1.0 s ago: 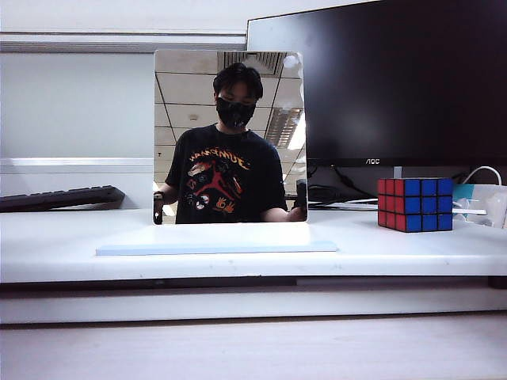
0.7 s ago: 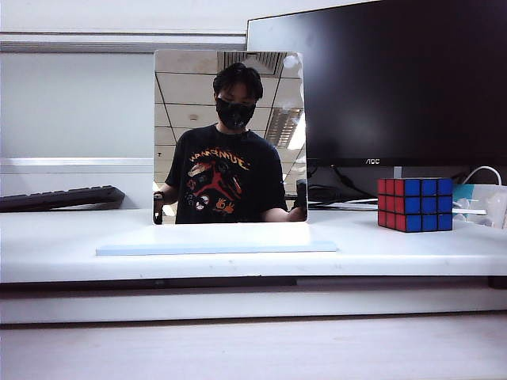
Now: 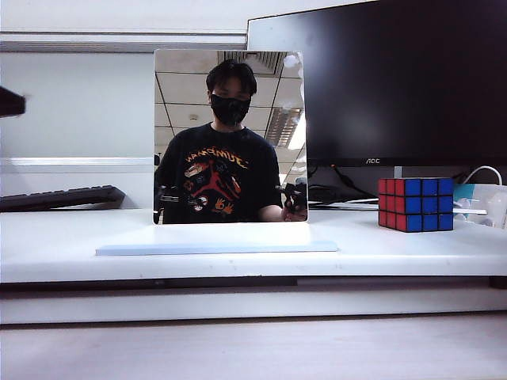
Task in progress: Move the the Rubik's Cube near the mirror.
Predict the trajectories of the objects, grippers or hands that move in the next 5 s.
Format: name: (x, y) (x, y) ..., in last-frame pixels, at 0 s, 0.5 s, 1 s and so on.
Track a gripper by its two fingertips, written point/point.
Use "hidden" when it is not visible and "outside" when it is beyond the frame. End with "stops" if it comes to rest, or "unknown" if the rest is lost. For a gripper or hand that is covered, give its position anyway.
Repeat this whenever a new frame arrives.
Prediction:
Rubik's Cube: (415, 204) (415, 204) (415, 204) (415, 204) (414, 203) (315, 173) (223, 169) (217, 200) (217, 210) stops
robot's left gripper: (27, 110)/(27, 110) (35, 106)/(35, 106) (35, 106)/(35, 106) (35, 106)/(35, 106) (35, 106)/(35, 106) (35, 106)/(35, 106) (35, 106)/(35, 106) (35, 106)/(35, 106) (35, 106)/(35, 106) outside outside
robot's right gripper: outside (489, 52)/outside (398, 122)/(460, 132) (377, 199)/(437, 202) (385, 201)/(423, 203) (277, 156)/(318, 170) (173, 168)/(225, 172) (180, 201)/(234, 203) (173, 155)/(252, 161) outside outside

